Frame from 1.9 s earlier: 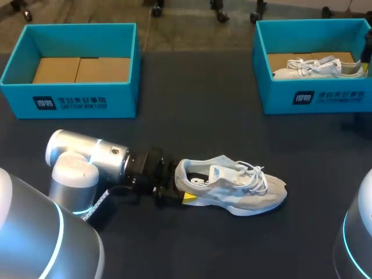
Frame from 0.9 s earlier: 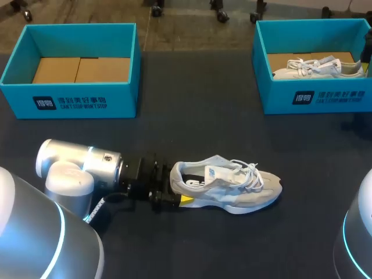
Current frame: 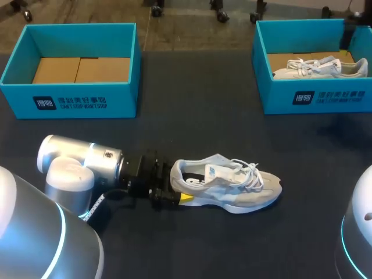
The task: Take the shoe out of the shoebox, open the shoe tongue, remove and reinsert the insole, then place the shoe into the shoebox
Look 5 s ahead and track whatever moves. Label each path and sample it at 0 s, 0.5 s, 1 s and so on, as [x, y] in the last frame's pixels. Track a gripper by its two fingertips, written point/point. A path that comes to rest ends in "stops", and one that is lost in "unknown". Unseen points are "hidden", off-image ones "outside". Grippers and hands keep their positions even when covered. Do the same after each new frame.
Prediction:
robot's right gripper: [344, 60]/outside [321, 73]/[357, 80] [287, 82]/[322, 90] [241, 97]/[276, 105] [235, 111]/[270, 117] [206, 149]/[242, 154] [208, 156]/[244, 161] [197, 162]/[231, 162] [191, 169]/[224, 166] [198, 175]/[229, 169] [203, 179]/[233, 172]

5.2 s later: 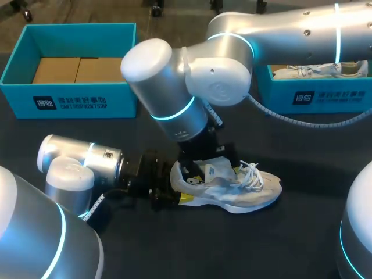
robot's right gripper: [205, 179]/[235, 173] [213, 179]/[245, 173] [223, 175]/[245, 174] [225, 178]/[239, 178] [232, 176]/[233, 176] [252, 176]/[253, 176] [270, 181]/[271, 181] [266, 184]/[276, 187] [249, 163]/[284, 172] [228, 151]/[256, 152] [216, 157]/[217, 156]

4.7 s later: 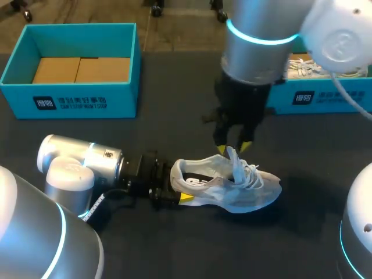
robot's right gripper: [223, 153]/[239, 151] [214, 156]/[214, 156] [194, 166]/[194, 166] [192, 168]/[192, 168] [188, 174]/[188, 174] [200, 172]/[200, 172] [208, 175]/[208, 175] [220, 178]/[221, 175] [222, 185]/[223, 176] [218, 192]/[219, 183] [219, 195]/[219, 194]

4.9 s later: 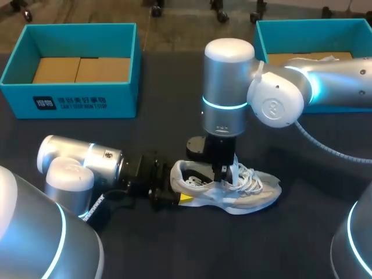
black insole with white logo: [224, 188] [224, 187] [225, 182] [220, 180] [214, 179] [212, 178] [212, 177] [208, 174] [202, 170] [197, 166] [191, 154]
robot's right gripper: [219, 194]/[219, 193] [219, 191]/[219, 190] [224, 180]/[224, 179] [217, 178]/[217, 177] [209, 177]/[207, 170] [208, 171]/[206, 162] [204, 177]/[202, 169] [199, 175]/[199, 174] [195, 170]/[195, 169] [183, 163]/[183, 163] [180, 147]/[180, 146]

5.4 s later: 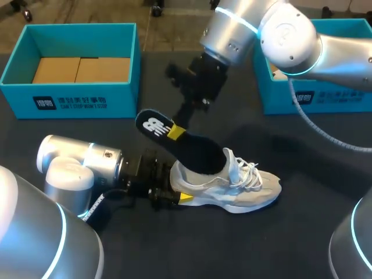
black insole with white logo: [184, 144] [189, 125] [187, 110] [208, 92] [230, 73] [246, 67] [262, 59] [271, 66] [278, 66] stops
robot's left gripper: [195, 174]/[193, 197] [195, 174]/[193, 197] [195, 174]/[193, 197] [195, 174]/[193, 197] [195, 174]/[193, 197] [195, 174]/[193, 197] [195, 174]/[193, 197] [195, 174]/[193, 197] [195, 174]/[193, 197] [194, 173]/[191, 198] [187, 172]/[185, 197]
robot's right gripper: [171, 138]/[171, 138] [181, 117]/[180, 117] [178, 100]/[178, 99] [203, 79]/[202, 79] [224, 54]/[224, 54] [237, 45]/[237, 45] [262, 35]/[262, 35] [270, 42]/[270, 42] [283, 40]/[283, 40] stops

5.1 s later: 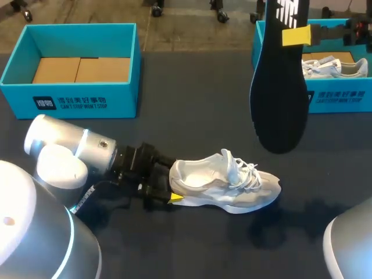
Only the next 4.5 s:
robot's left gripper: [185, 173]/[183, 198] [181, 170]/[178, 195] [170, 172]/[163, 198] [170, 171]/[164, 196] [171, 165]/[167, 190] [169, 157]/[168, 182] [175, 154]/[173, 180] [183, 149]/[181, 176] [203, 142]/[202, 169] [210, 147]/[211, 172]

